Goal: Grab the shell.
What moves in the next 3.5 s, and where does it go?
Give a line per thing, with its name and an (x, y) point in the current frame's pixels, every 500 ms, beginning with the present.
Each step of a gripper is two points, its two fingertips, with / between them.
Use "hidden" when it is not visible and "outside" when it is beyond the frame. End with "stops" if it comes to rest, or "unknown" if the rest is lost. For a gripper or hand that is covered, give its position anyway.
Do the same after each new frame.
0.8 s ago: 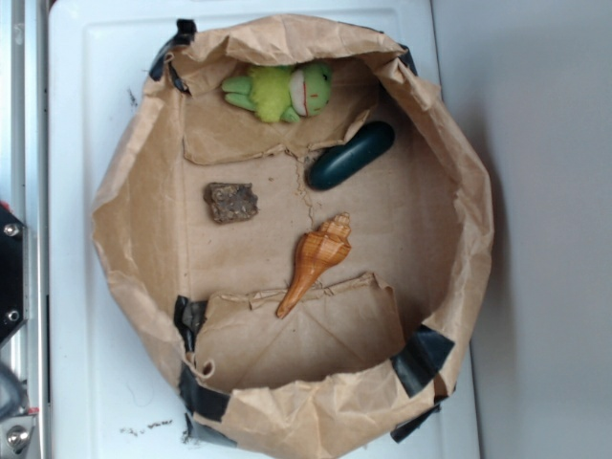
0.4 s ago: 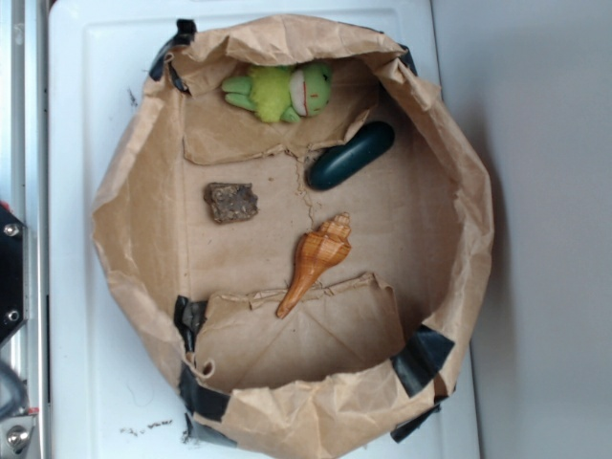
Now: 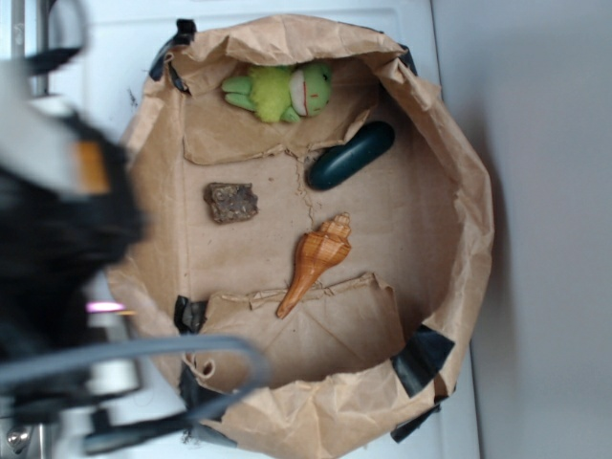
black robot gripper: outside outside (253, 186)/(239, 296) (268, 177)/(259, 281) (305, 188)/(299, 279) (324, 214)/(319, 292) (360, 220)/(346, 295) (329, 232)/(313, 308)

